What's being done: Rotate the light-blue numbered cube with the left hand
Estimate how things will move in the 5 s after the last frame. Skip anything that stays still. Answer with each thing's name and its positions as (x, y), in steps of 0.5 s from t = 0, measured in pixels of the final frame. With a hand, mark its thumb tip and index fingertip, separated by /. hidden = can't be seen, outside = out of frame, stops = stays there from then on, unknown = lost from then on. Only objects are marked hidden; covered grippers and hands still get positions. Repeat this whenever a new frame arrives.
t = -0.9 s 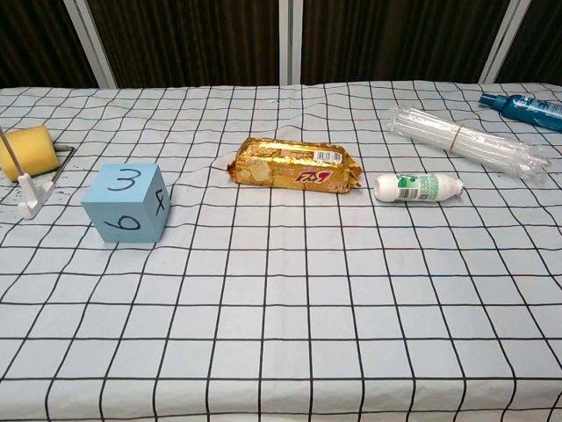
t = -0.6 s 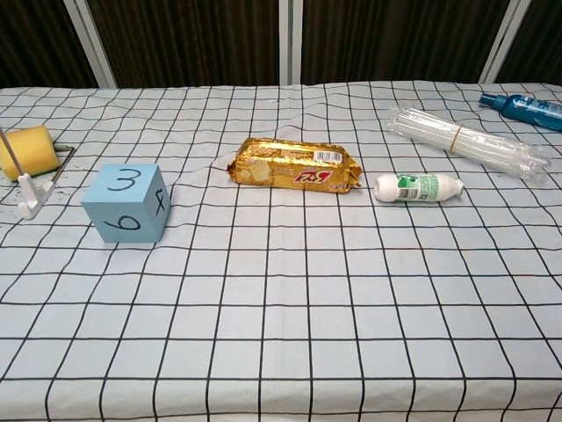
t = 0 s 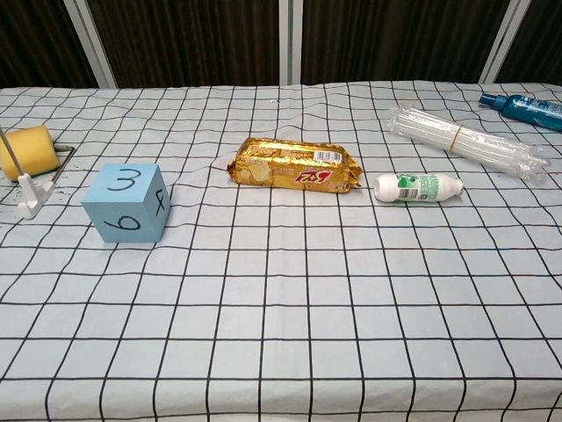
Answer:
light-blue numbered cube: (126, 202) (126, 202) (126, 202) (126, 201) (124, 196) (131, 187) (139, 175) (146, 167) (144, 166) (154, 163) (163, 161)
left robot hand: outside (0, 273)/(10, 204) (19, 297)/(84, 233) (39, 280)/(95, 220) (36, 258)/(86, 201) (51, 238)/(99, 189) (61, 203)/(106, 164) (78, 177)/(121, 144) (87, 160)/(129, 133) (110, 151)/(150, 127) (133, 144)/(172, 124)

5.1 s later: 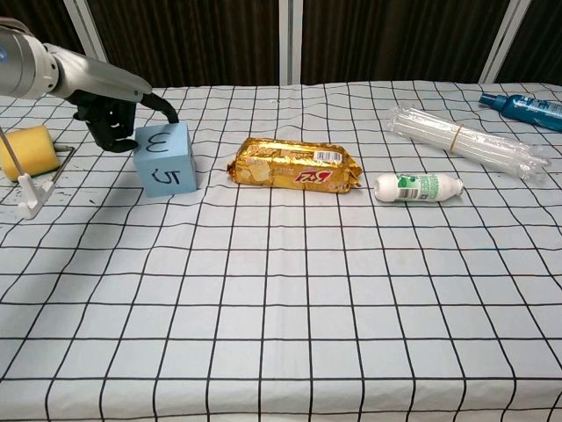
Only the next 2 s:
left robot hand: (137, 143)/(176, 124) (148, 140)/(187, 124) (84, 59)/(114, 4) outside outside

